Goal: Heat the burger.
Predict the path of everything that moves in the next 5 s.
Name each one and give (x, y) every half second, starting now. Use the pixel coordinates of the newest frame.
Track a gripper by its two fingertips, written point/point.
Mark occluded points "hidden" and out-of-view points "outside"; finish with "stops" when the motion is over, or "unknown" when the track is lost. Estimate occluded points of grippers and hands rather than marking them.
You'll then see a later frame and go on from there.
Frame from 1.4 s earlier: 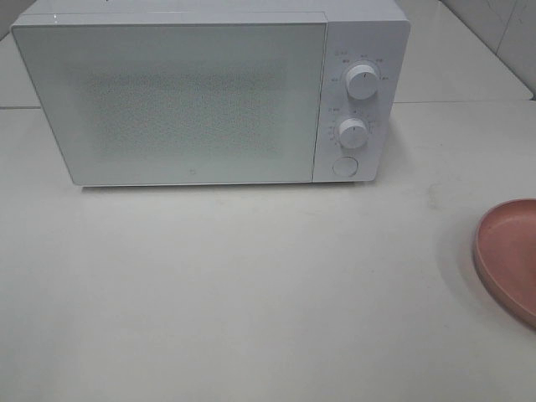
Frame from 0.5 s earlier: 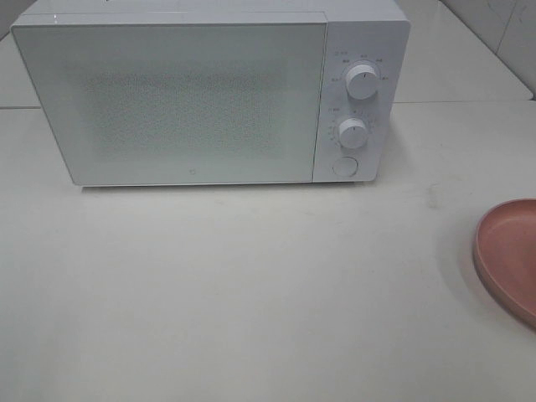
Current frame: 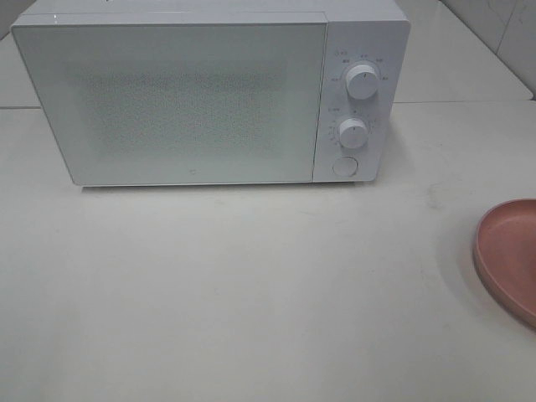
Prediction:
black robot gripper: outside outside outside outside outside (476, 143)/(482, 143) (402, 173)/(408, 173) (371, 168)/(377, 168) (362, 165)/(368, 166) (363, 166)/(367, 169) (362, 168)/(364, 172)

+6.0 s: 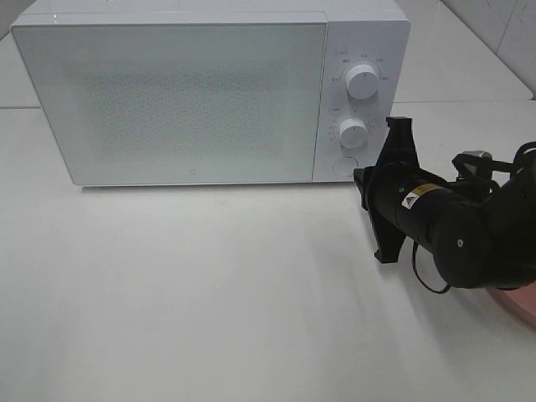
white microwave door: (178, 103) (178, 103) (178, 103) (178, 103) (178, 103) (178, 103) (178, 103) (177, 108) (160, 138) (129, 169) (122, 176)
black robot gripper: (357, 173)/(357, 178) (350, 172)/(350, 177) (345, 171)/(345, 176) (346, 169)/(346, 174) (347, 167)/(347, 172) (345, 166)/(345, 171) (342, 165)/(342, 170) (341, 163)/(341, 168) (341, 162)/(341, 168) (341, 162)/(341, 168) (348, 166)/(348, 171)

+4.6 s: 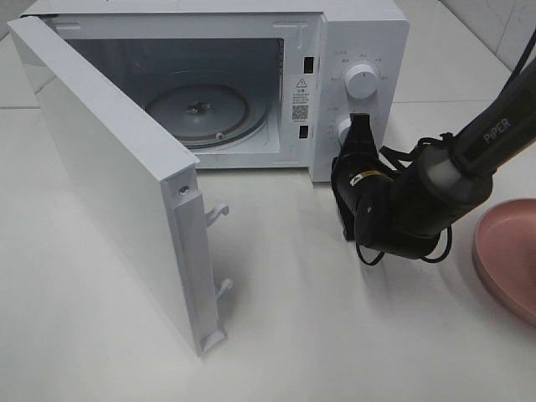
black robot gripper: (341, 162)/(341, 168) (349, 167)/(349, 172) (358, 174)/(358, 179) (369, 189)/(370, 193) (384, 205)/(388, 208) (384, 199)/(389, 202) (427, 198)/(434, 198) (479, 219)/(493, 217) (477, 214)/(534, 203) (466, 240)/(534, 228) (451, 269)/(531, 257)

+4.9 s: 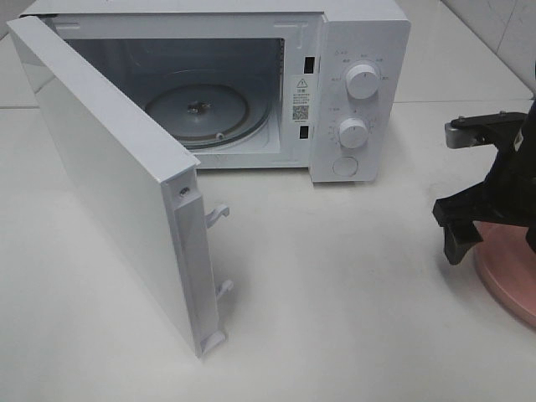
black robot gripper: (453, 264)/(534, 251) (441, 289)/(517, 278) (444, 290)/(513, 280) (455, 290)/(507, 281) (478, 289)/(498, 281) (486, 287)/(499, 279) (490, 285)/(502, 277) (496, 287)/(508, 277) (522, 306)/(533, 297) outside outside

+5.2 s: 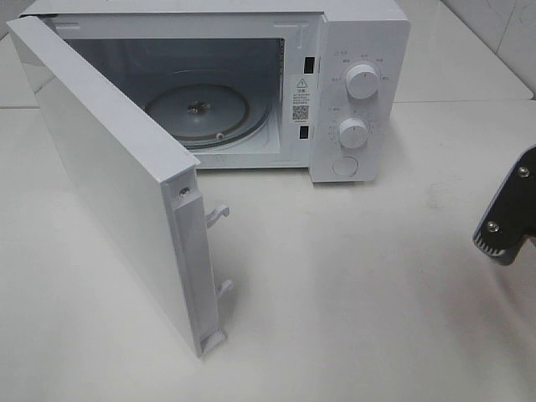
pink plate: hidden (534, 199) (481, 192) (426, 185) (380, 182) (369, 195) (345, 189) (313, 182) (285, 169) (257, 159) (236, 147)
burger: hidden (534, 142) (481, 135) (426, 127) (377, 124) (355, 139) (326, 134) (295, 133) (270, 122) (244, 116) (223, 110)
black robot gripper: outside (534, 260)/(534, 251) (510, 249)/(510, 239) (484, 238)/(485, 227) (459, 234)/(458, 223) (438, 259)/(431, 248) (415, 255)/(407, 244) (386, 237)/(381, 226) (354, 210)/(351, 201) (318, 190)/(316, 180) (291, 173)/(289, 164)

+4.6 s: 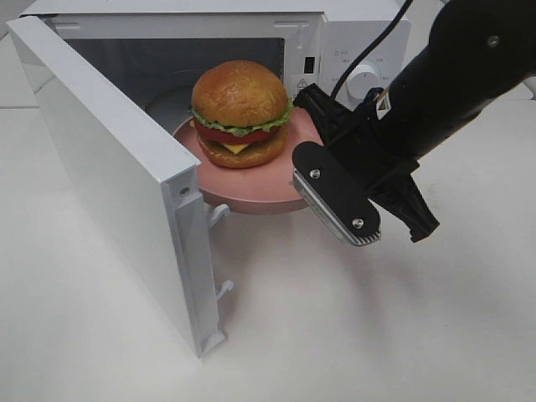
pink plate: (253, 158) (234, 145) (214, 132) (203, 122) (193, 114) (189, 108) (188, 106) (188, 103) (191, 102) stops
burger: (240, 115) (221, 109) (201, 104) (194, 93) (192, 80) (189, 74) (188, 72) (188, 70) (191, 69) (192, 71) (193, 74)
black robot gripper: (313, 187)/(311, 178) (288, 171)/(286, 162) (262, 155)/(260, 147) (246, 145)/(245, 137) (234, 137)/(233, 129) (224, 132)/(223, 124) (222, 130)/(221, 122) (221, 127)/(220, 119) (221, 126)/(220, 117) (223, 130)/(222, 109) (229, 143)/(228, 97)

